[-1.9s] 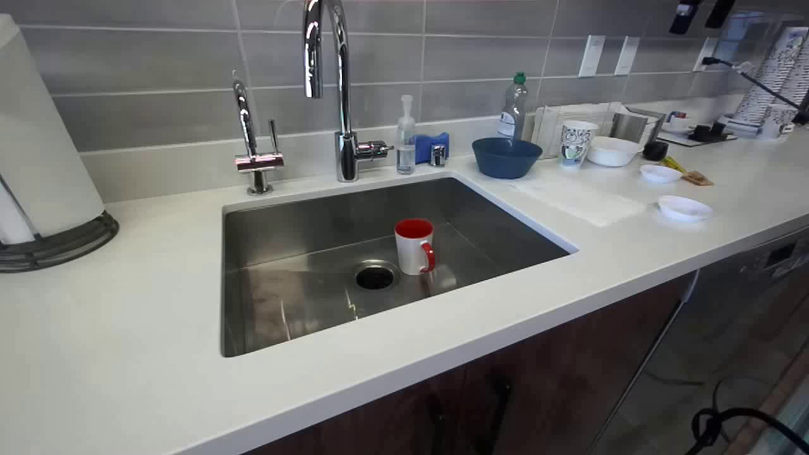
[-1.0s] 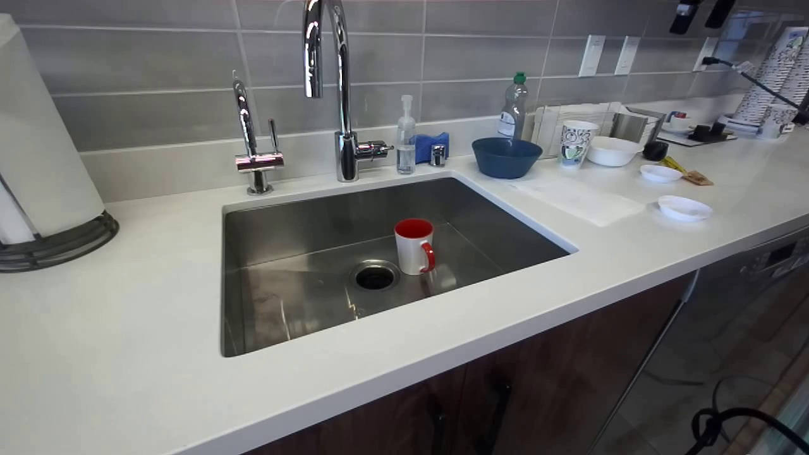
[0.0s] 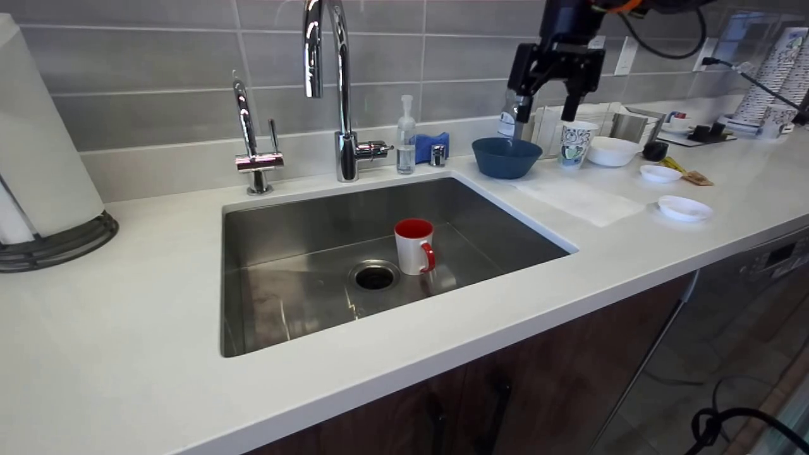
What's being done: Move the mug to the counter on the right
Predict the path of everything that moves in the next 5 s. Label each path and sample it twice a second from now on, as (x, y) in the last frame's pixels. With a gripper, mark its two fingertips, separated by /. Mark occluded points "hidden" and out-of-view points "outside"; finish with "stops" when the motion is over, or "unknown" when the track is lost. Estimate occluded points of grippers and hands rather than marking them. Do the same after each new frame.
gripper: (568, 119)/(526, 120) (501, 175)/(462, 185) (489, 184)/(452, 195) (488, 186)/(451, 197) (471, 220)/(436, 230) (463, 243)/(429, 253) (453, 249)/(418, 259) (440, 257)/(412, 265) (429, 264)/(419, 267) stops

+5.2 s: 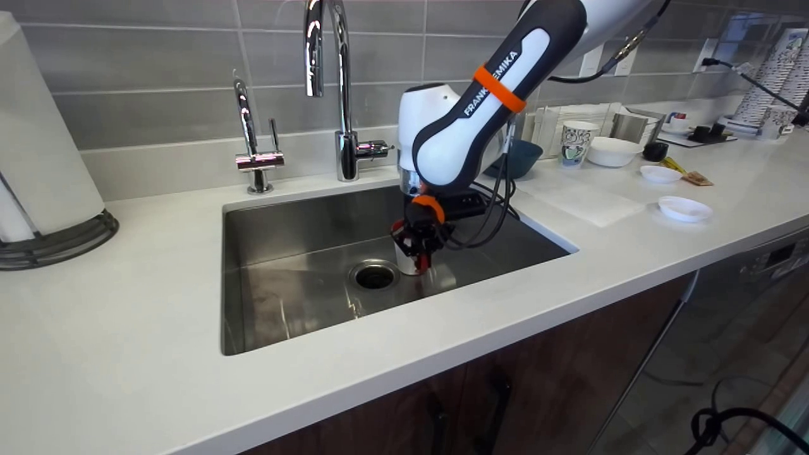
white mug with red handle: (412, 246) (406, 235) (416, 210) (475, 180) (541, 151) (584, 141) (590, 145) (576, 154) (562, 162) (556, 166) (556, 166)
gripper: (426, 265)/(418, 267) (420, 253)/(412, 255) (432, 226)/(423, 227) (488, 196)/(478, 196) (559, 163)/(548, 162) (603, 155)/(592, 153) (615, 158)/(605, 156) (599, 172)/(589, 171) (574, 175)/(565, 174) (571, 176)/(553, 175) (584, 166)/(544, 164)

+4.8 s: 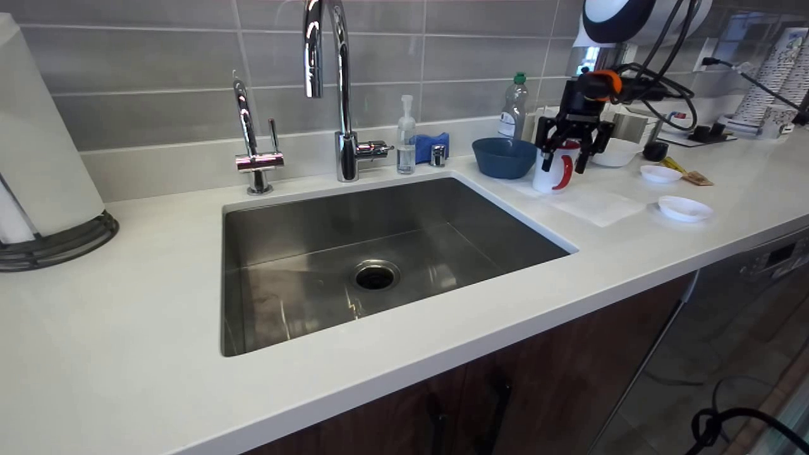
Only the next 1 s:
gripper: (578, 172)/(547, 171) (591, 155)/(547, 155) (652, 124)/(604, 136)

